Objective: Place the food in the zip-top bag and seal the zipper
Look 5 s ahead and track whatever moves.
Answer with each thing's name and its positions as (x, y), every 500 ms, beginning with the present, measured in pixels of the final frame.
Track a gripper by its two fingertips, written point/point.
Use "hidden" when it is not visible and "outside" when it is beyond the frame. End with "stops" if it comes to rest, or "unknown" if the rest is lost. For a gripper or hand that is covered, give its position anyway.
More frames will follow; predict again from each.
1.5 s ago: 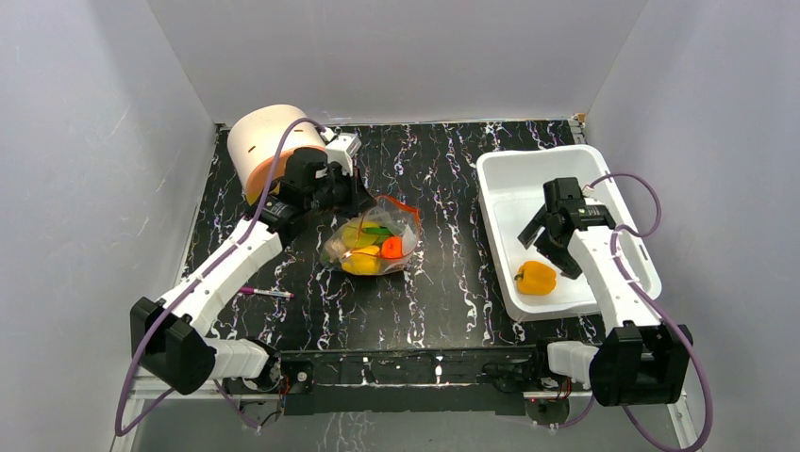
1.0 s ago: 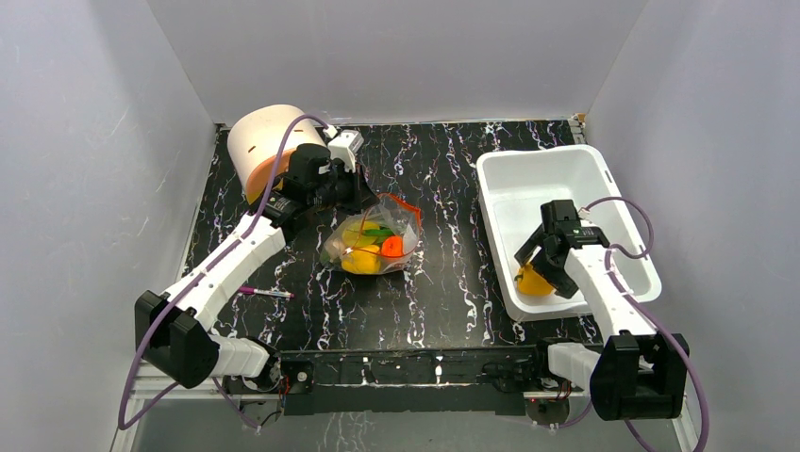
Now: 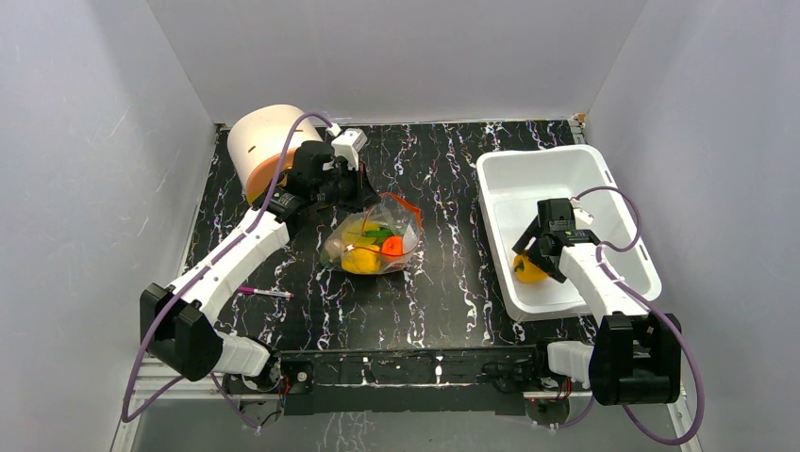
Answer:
orange-yellow bell pepper: (531, 268) (537, 253) (543, 237) (537, 226) (521, 217) (499, 207) (447, 218) (421, 232) (410, 242) (405, 249) (399, 256)
clear zip-top bag with orange zipper: (372, 236) (372, 235) (372, 234) (380, 229) (388, 226) (396, 230) (398, 232) (397, 237) (395, 240) (390, 237) (382, 243)
round red-orange fruit: (392, 247) (392, 246) (391, 245) (399, 237) (406, 232) (415, 236) (418, 240) (416, 238) (412, 236) (405, 235) (397, 240)
yellow bell pepper: (361, 260) (361, 259) (360, 257) (369, 254) (378, 251) (387, 255) (389, 257) (390, 261) (388, 263) (379, 261) (370, 266)
green leafy vegetable: (366, 235) (366, 234) (366, 232) (372, 229) (377, 226) (388, 228) (391, 229) (386, 237) (380, 241) (375, 235) (368, 238)
small beige garlic bulb: (334, 248) (334, 248) (334, 247) (341, 247) (349, 246) (359, 247) (361, 248) (363, 257) (360, 263) (350, 259) (341, 262)
robot's left gripper: (379, 199)/(379, 199) (378, 196)/(378, 196) (376, 194)/(376, 194) (377, 181)/(377, 181) (389, 186)/(389, 186) (390, 194)/(390, 194) (391, 196)/(391, 196) (391, 198)/(391, 198) (388, 201)/(388, 201) (375, 198)/(375, 198) (369, 203)/(369, 203)
robot's right gripper: (523, 255)/(547, 271) (527, 246)/(553, 261) (536, 223)/(563, 239) (532, 212)/(559, 228) (512, 204)/(533, 218) (493, 192)/(512, 207) (430, 211)/(450, 221) (404, 218)/(429, 227) (407, 218)/(439, 222) (458, 218)/(495, 220) (473, 227)/(505, 223)

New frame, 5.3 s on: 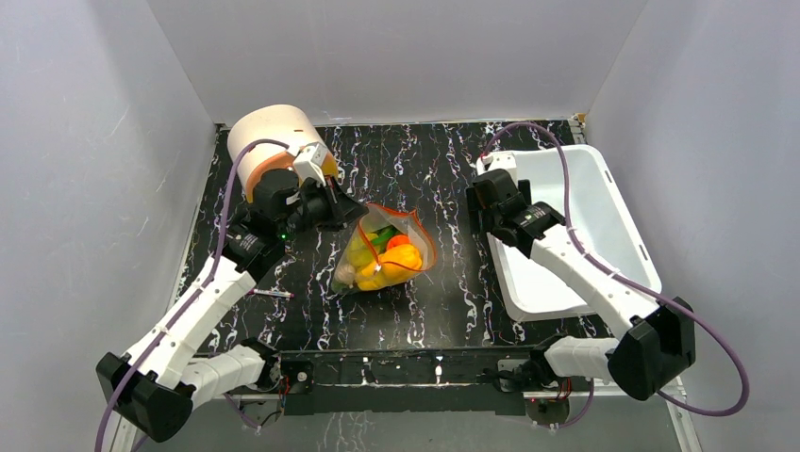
orange-yellow bell pepper: (401, 261) (390, 269) (380, 270) (370, 261) (374, 264) (368, 263) (365, 265) (366, 268) (366, 273) (360, 276) (356, 274)
clear zip-top bag with orange zipper: (384, 251) (372, 258) (363, 260) (353, 255) (355, 255) (350, 255) (347, 257) (347, 262) (348, 265) (342, 266) (339, 263)
white plastic bin: (565, 231) (562, 230) (549, 225) (513, 210) (502, 206) (502, 206) (498, 201) (491, 194) (475, 183) (465, 191) (502, 215)
round red-orange fruit: (399, 246) (388, 252) (377, 252) (362, 244) (369, 247) (362, 247) (357, 248) (358, 252) (359, 256) (355, 258) (352, 256)
yellow bell pepper: (372, 276) (361, 280) (351, 281) (339, 276) (346, 280) (338, 279) (332, 280) (334, 284) (336, 289) (329, 290) (324, 286)
green leafy vegetable: (370, 246) (360, 251) (350, 252) (334, 248) (340, 249) (333, 249) (328, 251) (329, 254) (331, 258) (326, 260) (324, 257)
small beige garlic bulb: (345, 273) (333, 277) (322, 278) (310, 276) (317, 280) (310, 279) (305, 281) (307, 286) (308, 291) (301, 290) (296, 283)
robot's left gripper: (366, 208)/(366, 208) (356, 216)/(356, 216) (348, 219)/(348, 219) (335, 215)/(335, 215) (332, 213)/(332, 213) (330, 215)/(330, 215) (330, 217)/(330, 217) (332, 224)/(332, 224) (325, 225)/(325, 225) stops
robot's right gripper: (481, 220)/(510, 216) (487, 228)/(489, 227) (491, 242)/(493, 240) (483, 250)/(484, 246) (470, 247)/(487, 225) (483, 226)/(501, 238) (504, 249)/(511, 274) (511, 243)/(512, 248) (523, 204)/(526, 206) (528, 176)/(533, 175) (568, 200)/(572, 199)

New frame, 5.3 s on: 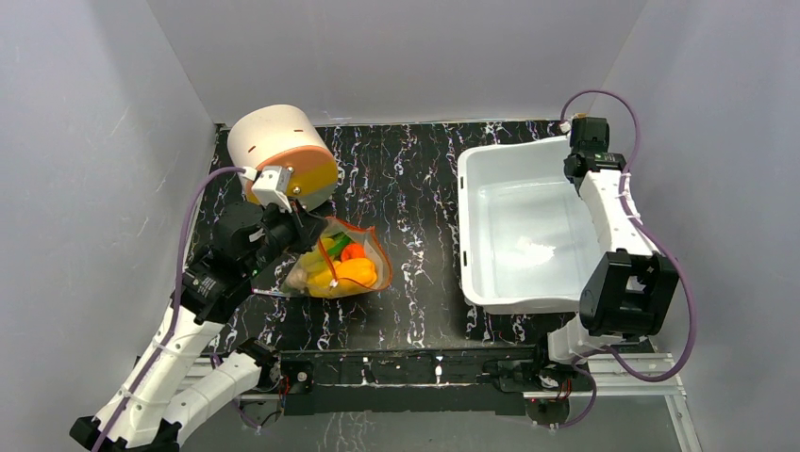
orange-yellow bell pepper: (356, 272) (371, 280) (378, 291) (380, 294) (383, 294) (388, 293) (388, 298) (397, 298) (424, 282) (428, 272) (433, 266)
clear zip-top bag with orange zipper: (339, 261) (354, 266) (365, 272) (371, 273) (373, 273) (374, 273) (377, 280) (385, 283) (406, 273) (411, 262) (418, 255)
white plastic bin: (535, 225) (551, 227) (558, 230) stops
round red-orange fruit: (352, 253) (372, 262) (385, 272) (389, 275) (391, 277) (394, 277) (396, 281) (403, 279) (413, 264) (414, 257) (417, 250)
yellow bell pepper: (324, 283) (344, 286) (355, 288) (359, 287) (361, 287) (365, 288) (366, 293) (371, 294) (391, 297) (394, 289) (404, 280)
green leafy vegetable: (325, 255) (344, 257) (360, 260) (366, 259) (367, 259) (367, 258) (370, 264) (378, 269) (385, 268) (387, 261) (391, 259)
small beige garlic bulb: (296, 280) (316, 279) (329, 273) (335, 269) (337, 267) (339, 269) (342, 275) (347, 283) (362, 299) (367, 294) (378, 291)
robot's left gripper: (325, 220)/(325, 220) (341, 226)/(341, 226) (355, 226)/(355, 226) (367, 233)/(367, 233) (368, 227)/(368, 227) (371, 230)/(371, 230) (375, 236)/(375, 236) (365, 242)/(371, 262) (364, 278)/(367, 306) (389, 279)/(392, 305) (426, 289)/(431, 315)
robot's right gripper: (600, 191)/(605, 190) (589, 193)/(614, 186) (538, 162)/(564, 154) (464, 194)/(483, 173) (405, 240)/(416, 220) (378, 266)/(390, 246) (387, 254)/(393, 244) (408, 248)/(408, 248) (408, 235)/(408, 235) (422, 214)/(422, 214) (422, 213)/(422, 213)

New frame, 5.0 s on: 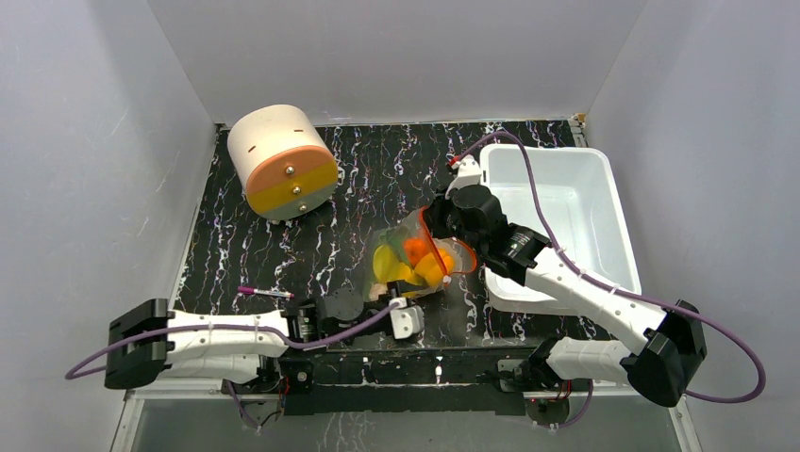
round red-orange fruit: (418, 250) (418, 250) (418, 250) (423, 253) (428, 258) (429, 261) stops
robot's left gripper: (426, 289)/(432, 315) (435, 266)/(446, 287) (439, 270)/(445, 279) (418, 261)/(418, 261) (406, 269)/(406, 269) (403, 274)/(403, 274) (401, 275)/(401, 275) (402, 275)/(402, 275) (390, 272)/(390, 272) (394, 269)/(406, 288) (407, 269)/(408, 271)
robot's right gripper: (422, 213)/(422, 213) (422, 213)/(422, 213) (423, 213)/(423, 213) (438, 214)/(440, 213) (440, 249)/(451, 225) (423, 278)/(421, 254) (414, 280)/(409, 261) (401, 279)/(399, 273) (409, 268)/(409, 266) stops

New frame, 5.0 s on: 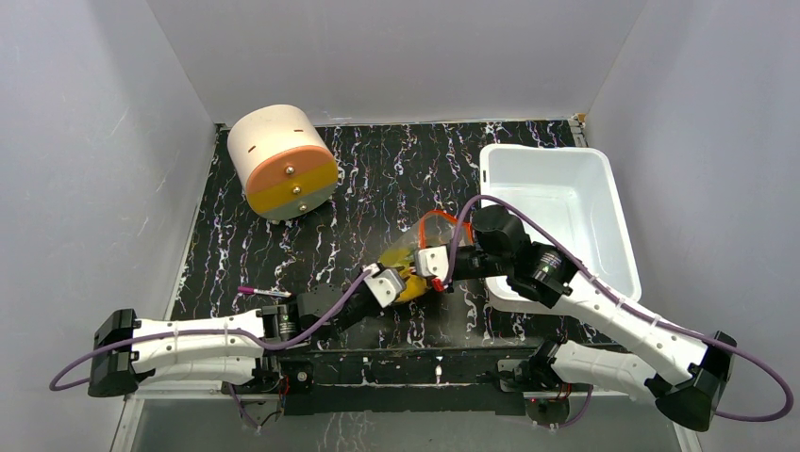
orange-yellow bell pepper: (431, 265) (432, 266) (432, 267) (431, 269) (430, 271) (427, 270) (425, 271) (424, 272) (421, 275) (416, 274) (412, 263)
clear zip-top bag with orange zipper: (422, 258) (420, 262) (416, 265) (414, 266) (414, 265) (409, 264) (407, 266) (406, 269) (403, 276) stops
round red-orange fruit: (434, 263) (434, 265) (434, 267) (434, 268) (435, 268) (434, 268) (434, 273) (434, 277) (433, 286) (430, 294) (425, 286)
yellow bell pepper: (409, 286) (410, 289) (407, 292) (402, 292) (402, 292) (398, 290) (398, 291) (398, 293) (395, 297) (392, 304) (385, 298)
green leafy vegetable: (401, 261) (402, 268) (400, 275) (398, 276) (398, 280) (394, 280) (392, 285) (390, 291) (387, 300) (385, 307) (381, 301)
robot's left gripper: (404, 268)/(407, 273) (412, 270)/(412, 270) (406, 273)/(406, 273) (401, 273)/(402, 274) (406, 265)/(408, 269) (398, 270)/(398, 270) (391, 269)/(392, 271) (398, 257)/(407, 274) (406, 266)/(406, 266) (391, 267)/(391, 267) (376, 267)/(376, 267)
robot's right gripper: (409, 272)/(408, 270) (411, 274)/(410, 272) (409, 273)/(409, 271) (406, 269)/(406, 268) (404, 267)/(403, 265) (405, 267)/(404, 266) (410, 260)/(410, 258) (409, 261)/(409, 260) (408, 261)/(408, 259) (404, 260)/(404, 258) (409, 251)/(409, 250)

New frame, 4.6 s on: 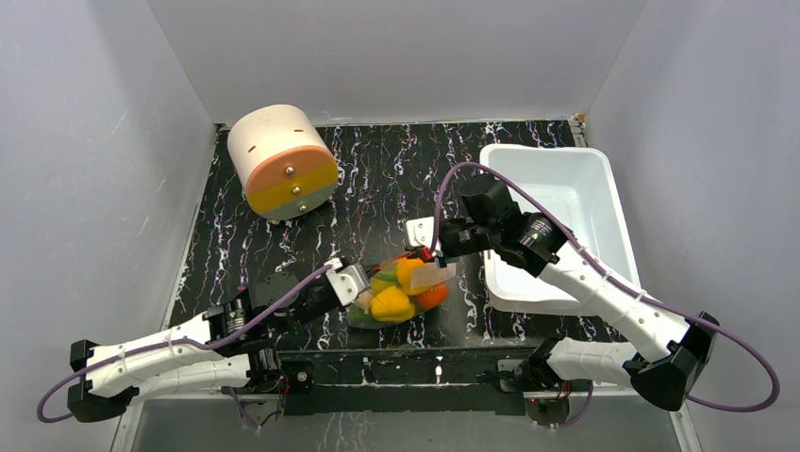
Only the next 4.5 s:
orange-yellow bell pepper: (415, 273) (411, 260) (418, 253) (425, 247) (431, 243) (434, 242) (428, 235) (424, 225) stops
clear zip-top bag with orange zipper: (400, 286) (398, 279) (405, 272) (413, 266) (419, 264) (422, 259) (417, 243) (414, 232) stops
round red-orange fruit: (430, 295) (424, 284) (431, 278) (438, 272) (446, 267) (450, 260) (443, 240) (440, 227) stops
yellow bell pepper: (391, 305) (384, 296) (391, 291) (399, 286) (411, 284) (419, 280) (413, 263) (410, 252) stops
green leafy vegetable: (385, 308) (380, 300) (388, 295) (397, 291) (417, 292) (432, 290) (430, 275) (429, 265) stops
small beige garlic bulb: (364, 298) (356, 291) (364, 284) (373, 279) (385, 282) (394, 284) (390, 274) (389, 266) stops
robot's left gripper: (379, 267)/(379, 267) (369, 266)/(369, 266) (362, 264)/(362, 264) (363, 267)/(363, 267) (365, 254)/(376, 269) (350, 237)/(376, 266) (337, 236)/(371, 265) (322, 234)/(360, 254) (318, 227)/(360, 238) (304, 223)/(346, 230)
robot's right gripper: (406, 254)/(406, 253) (427, 238)/(427, 237) (454, 221)/(454, 219) (473, 223)/(473, 221) (456, 231)/(457, 230) (438, 196)/(439, 195) (426, 177)/(427, 176) (418, 176)/(447, 162) (442, 199)/(475, 191) (470, 205)/(504, 200)

